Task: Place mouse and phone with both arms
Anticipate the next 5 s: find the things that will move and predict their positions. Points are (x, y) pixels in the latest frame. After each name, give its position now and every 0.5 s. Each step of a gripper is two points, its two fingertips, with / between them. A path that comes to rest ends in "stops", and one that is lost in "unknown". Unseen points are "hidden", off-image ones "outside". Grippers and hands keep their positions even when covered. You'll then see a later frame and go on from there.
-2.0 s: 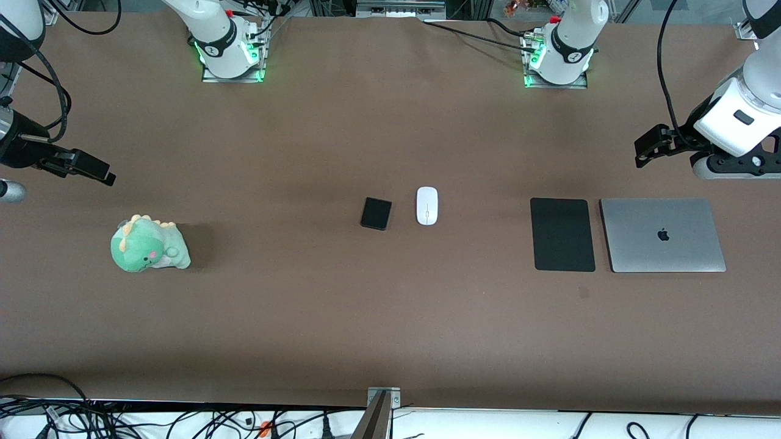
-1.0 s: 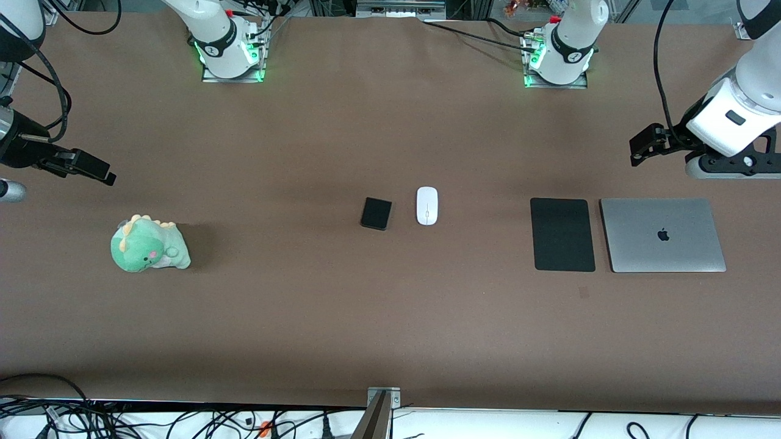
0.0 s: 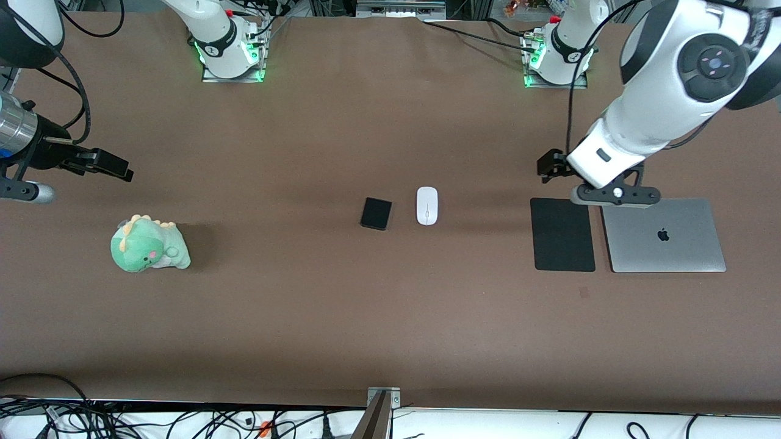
robot's left gripper: (545, 178)/(590, 181) (492, 185)/(534, 185) (455, 191)/(494, 189) (424, 198)/(460, 196) (413, 202)/(446, 201) (409, 205)/(440, 205) (411, 208)/(441, 208) (412, 208)/(440, 208) (417, 211)/(436, 210) (444, 228)/(465, 225) (483, 242)/(504, 237)
robot's right gripper: (87, 171)/(129, 177) (98, 171)/(140, 176) (112, 175)/(153, 180) (116, 175)/(158, 180) (123, 175)/(165, 179) (125, 175)/(167, 179) (125, 175)/(167, 179) (126, 175)/(167, 178) (127, 175)/(169, 178) (127, 175)/(169, 178) (153, 174)/(195, 180)

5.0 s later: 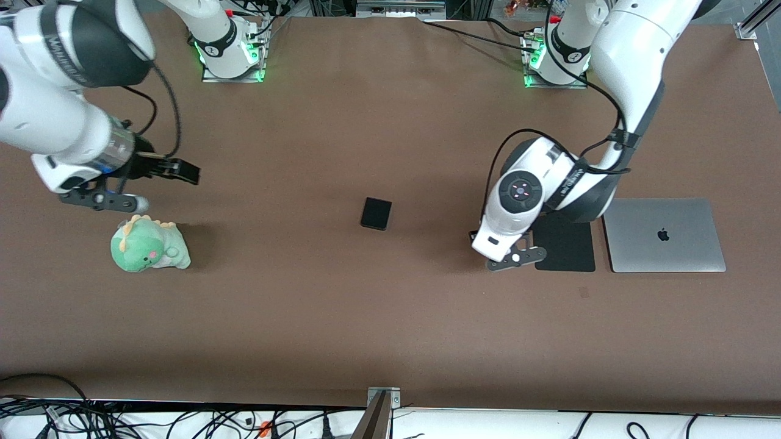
white computer mouse: hidden (531, 233) (553, 232) (565, 230) stops
small black phone: (376, 213) (376, 213) (376, 213) (376, 213) (376, 213) (376, 213) (376, 213) (376, 213) (376, 213) (349, 225) (293, 238)
robot's left gripper: (483, 242)/(504, 237) (522, 247)/(544, 243) (544, 243)/(567, 241) (557, 237)/(579, 236) (560, 235)/(581, 235) (555, 234)/(576, 234) (550, 234)/(581, 234) (554, 240)/(586, 240) (559, 244)/(593, 244) (563, 241)/(598, 241) (563, 239)/(599, 240)
robot's right gripper: (153, 174)/(195, 180) (239, 183)/(278, 192) (320, 195)/(356, 201) (350, 199)/(383, 203) (354, 206)/(386, 210) (355, 212)/(385, 216) (359, 218)/(389, 222) (360, 220)/(389, 224) (363, 221)/(388, 224) (335, 231)/(363, 234) (274, 251)/(304, 251)

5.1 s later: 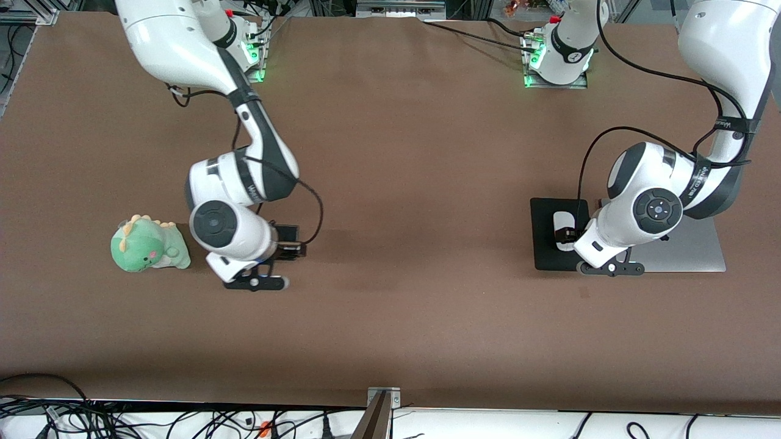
small black phone: (283, 240) (255, 241) (227, 243) stops
robot's left gripper: (564, 239)/(600, 240) (568, 239)/(606, 239) (586, 236)/(628, 235) (604, 234)/(648, 230) (617, 228)/(663, 222) (617, 224)/(663, 219) (636, 212)/(682, 204) (635, 211)/(681, 203) (639, 207)/(687, 199) (646, 188)/(698, 182) (659, 160)/(711, 157)
robot's right gripper: (265, 253)/(294, 254) (230, 254)/(258, 255) (211, 253)/(238, 252) (207, 254)/(239, 254) (208, 254)/(240, 254) (203, 253)/(237, 253) (163, 239)/(199, 242) (128, 215)/(167, 217) (88, 180)/(132, 182) (47, 148)/(95, 151) (54, 141)/(102, 143)

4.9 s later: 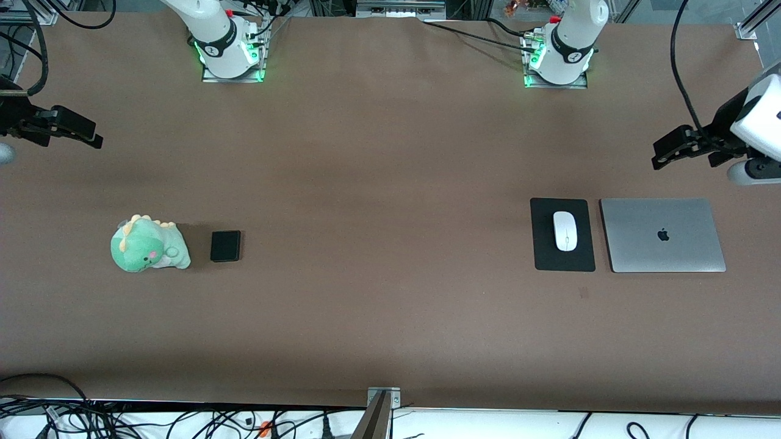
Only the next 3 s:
robot's left gripper: (656, 163)/(708, 160) (644, 147)/(697, 146) (648, 143)/(701, 143) stops

